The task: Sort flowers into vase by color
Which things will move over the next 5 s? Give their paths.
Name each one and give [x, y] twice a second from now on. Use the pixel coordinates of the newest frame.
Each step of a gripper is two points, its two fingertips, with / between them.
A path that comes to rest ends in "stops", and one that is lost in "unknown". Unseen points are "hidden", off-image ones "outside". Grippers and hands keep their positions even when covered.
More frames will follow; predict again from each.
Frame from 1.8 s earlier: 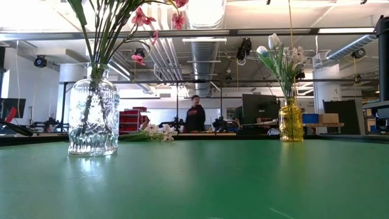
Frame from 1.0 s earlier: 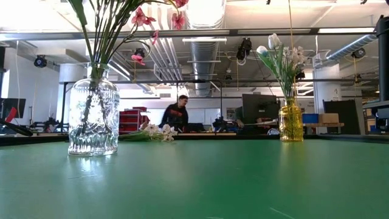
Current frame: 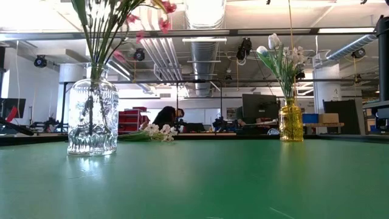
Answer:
clear glass vase: [94, 112] [88, 113] [88, 113] [88, 113] [88, 113] [86, 113] stops
pink flower bunch: [111, 40] [105, 40] stops
robot's left gripper: outside outside outside outside outside [47, 47]/[38, 29] [44, 56]/[36, 31] [54, 49]/[49, 37] [64, 77]/[69, 75] [74, 90]/[81, 88] [84, 100]/[95, 101]

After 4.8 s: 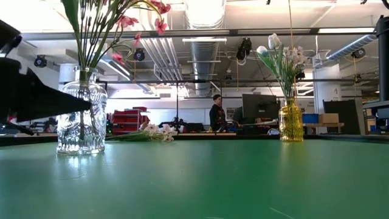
robot's left gripper: [80, 96]/[89, 97] [87, 101]/[97, 100] [88, 101]/[96, 101] [88, 103]/[96, 103] [88, 103]/[95, 103] [88, 104]/[95, 104] [87, 104]/[95, 103] [83, 109]/[94, 109] [78, 105]/[89, 105] [69, 89]/[77, 83] [65, 42]/[68, 31]

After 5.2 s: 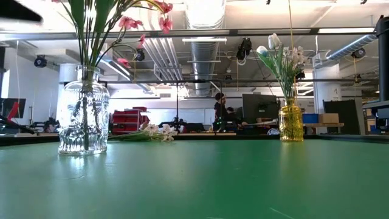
white flower bunch: [145, 134] [145, 134] [145, 134] [145, 134] [145, 134] [145, 134] [145, 134] [145, 134] [145, 134] [146, 134] [154, 134]
robot's left gripper: [47, 15]/outside outside outside outside outside outside stops
robot's right gripper: outside outside [191, 10]/[196, 14] [179, 70]/[184, 70] [174, 92]/[178, 92] [164, 122]/[171, 121] [166, 133]/[174, 132] [167, 133]/[172, 132] [168, 133]/[170, 132] [170, 132]/[170, 132] [179, 131]/[179, 131]

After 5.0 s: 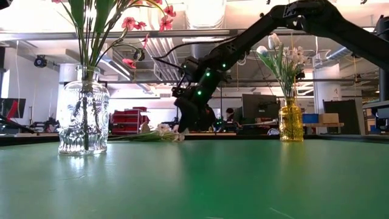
white flower bunch: [154, 134] [162, 134] [171, 134] [185, 133] [208, 132] [216, 132] [220, 133] [224, 134] [224, 134] [227, 132] [229, 119]
robot's right gripper: [179, 131]/[179, 131] [184, 125]/[184, 125] [198, 126]/[198, 126] [209, 109]/[209, 109] [227, 99]/[227, 99] [252, 87]/[252, 87] [250, 77]/[250, 78] [215, 98]/[218, 100] [199, 133]/[205, 131] [206, 143]/[209, 141] [208, 128]/[208, 129]

